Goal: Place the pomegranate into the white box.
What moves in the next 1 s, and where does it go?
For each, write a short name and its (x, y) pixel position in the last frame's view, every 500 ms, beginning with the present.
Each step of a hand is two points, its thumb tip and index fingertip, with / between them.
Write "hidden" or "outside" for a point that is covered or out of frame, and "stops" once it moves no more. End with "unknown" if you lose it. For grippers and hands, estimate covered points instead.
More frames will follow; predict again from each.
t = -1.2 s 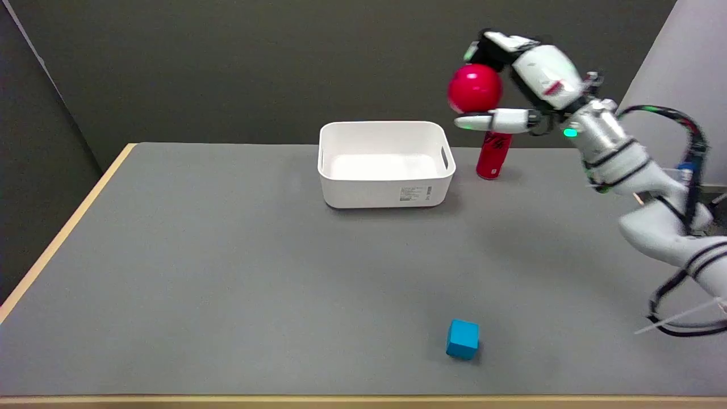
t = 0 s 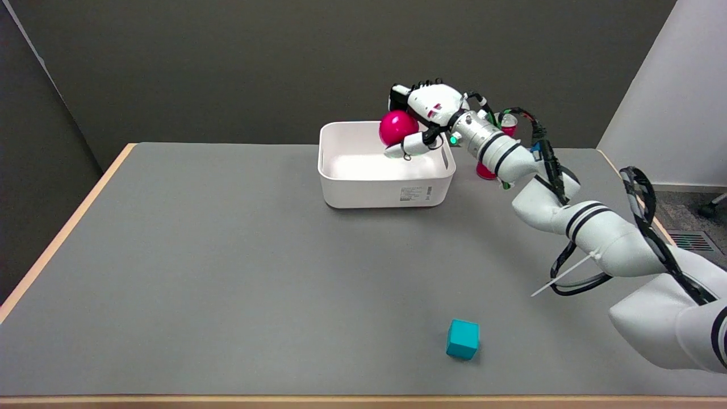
red pomegranate: (399, 130) (403, 139) (415, 156)
white five-fingered robot hand: (386, 152)/(392, 109) (377, 129)/(376, 74) (369, 112)/(374, 52)

